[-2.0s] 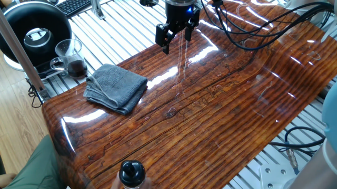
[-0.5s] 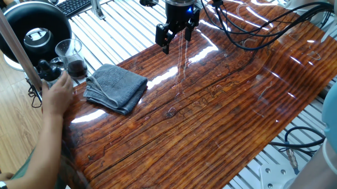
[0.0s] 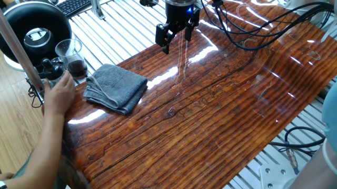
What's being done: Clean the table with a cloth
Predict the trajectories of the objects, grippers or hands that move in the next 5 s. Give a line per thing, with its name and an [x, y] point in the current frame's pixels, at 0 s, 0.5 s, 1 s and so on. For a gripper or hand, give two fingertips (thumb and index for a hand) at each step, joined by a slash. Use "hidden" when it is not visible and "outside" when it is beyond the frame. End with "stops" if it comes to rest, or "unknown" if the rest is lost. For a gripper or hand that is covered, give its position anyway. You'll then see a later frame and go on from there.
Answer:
human hand: [46, 79]/[67, 71] [50, 93]/[67, 82] [86, 177]/[93, 187] [86, 174]/[93, 182] [87, 175]/[93, 182] [87, 175]/[93, 182] [88, 174]/[93, 182] [88, 174]/[94, 181] [88, 174]/[94, 181] [91, 164]/[97, 170] [103, 114]/[115, 117]
gripper: [165, 51]/[185, 40] [165, 51]/[185, 40] [175, 50]/[175, 50] [174, 54]/[174, 54] [174, 54]/[174, 54] [174, 54]/[174, 54] [174, 54]/[174, 54] [174, 54]/[174, 54] [173, 55]/[174, 54] [173, 54]/[174, 54] [167, 55]/[176, 50]

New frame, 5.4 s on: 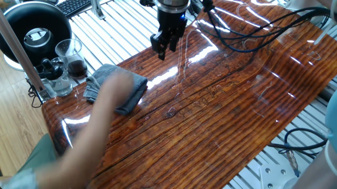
gray folded cloth: [116, 88] [158, 63] [191, 44] [194, 43] [194, 43] [194, 43] [194, 43] [194, 43] [194, 43] [194, 43] [204, 50]
human hand: [114, 75]/[128, 74] [139, 64]/[154, 64] [127, 83]/[142, 83] [94, 142]/[106, 141] [113, 169]/[119, 170] [112, 169]/[119, 169] [112, 169]/[119, 169] [112, 169]/[119, 169] [127, 132]/[137, 131] [155, 88]/[167, 86] [183, 69]/[195, 70]
gripper: [160, 58]/[171, 50] [155, 61]/[165, 53] [155, 62]/[165, 53] [158, 60]/[167, 52] [157, 61]/[167, 52] [159, 62]/[169, 53] [164, 60]/[174, 49] [170, 47]/[176, 36] [170, 46]/[176, 34] [170, 44]/[175, 31] [173, 39]/[176, 25]

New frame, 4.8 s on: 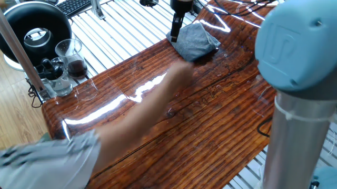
gray folded cloth: [194, 43] [219, 61] [244, 80] [259, 91] stops
human hand: [180, 62]/[192, 62] [188, 79]/[201, 80] [196, 96]/[210, 98] [177, 128]/[190, 130] [129, 172]/[137, 173] stops
gripper: [171, 41]/[176, 28] [176, 39]/[177, 25] [178, 39]/[178, 26] [179, 40]/[180, 27] [178, 39]/[184, 28] [176, 40]/[183, 30] [184, 43]/[192, 33] [198, 49]/[207, 38] [202, 51]/[211, 42] [221, 57]/[229, 47] [230, 63]/[238, 52]

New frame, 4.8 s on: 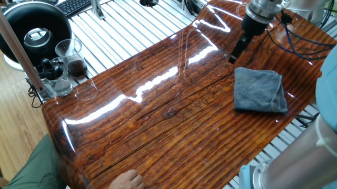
gripper: [228, 62]/[236, 51] [235, 66]/[242, 56] [245, 74]/[252, 62] [250, 83]/[255, 69] [250, 88]/[254, 74] [250, 89]/[254, 76] [259, 94]/[262, 80] [261, 97]/[263, 82] [256, 98]/[258, 86] [255, 93]/[255, 92] [254, 87]/[254, 87]

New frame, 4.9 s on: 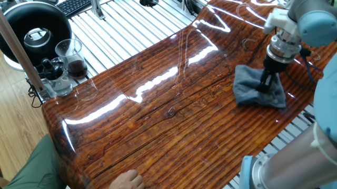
gray folded cloth: [258, 88] [246, 82] [234, 77] [227, 78] [228, 78] [227, 80] [226, 81] [226, 82] [226, 84] [219, 88] [206, 93]
gripper: [256, 90]/[256, 90] [247, 83]/[247, 83] [231, 81]/[231, 81] [223, 84]/[223, 84] [225, 84]/[225, 83] [221, 85]/[221, 85] [220, 89]/[220, 89] [223, 89]/[223, 89] [221, 93]/[221, 92] [211, 97]/[211, 97] [199, 104]/[199, 104]

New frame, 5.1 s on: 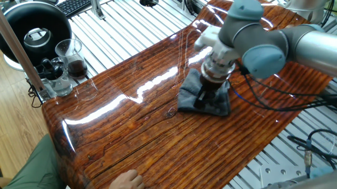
gray folded cloth: [204, 94] [191, 104] [182, 112] [178, 115] [175, 120] [164, 127] [152, 138] [149, 139] [147, 138] [145, 135] [141, 130]
human hand: [128, 172]/[136, 172] [128, 171]/[136, 172] [127, 170]/[133, 172] [123, 168]/[128, 173] [124, 167]/[128, 174] [124, 167]/[128, 174] [111, 169]/[117, 176] [117, 172]/[121, 179] [120, 173]/[123, 180] stops
gripper: [196, 106]/[196, 105] [183, 114]/[183, 114] [172, 124]/[172, 124] [172, 127]/[172, 127] [170, 134]/[170, 134] [155, 142]/[155, 141] [142, 150]/[143, 150] [139, 148]/[140, 148] [144, 142]/[144, 142] [142, 139]/[142, 139] [132, 133]/[132, 133]

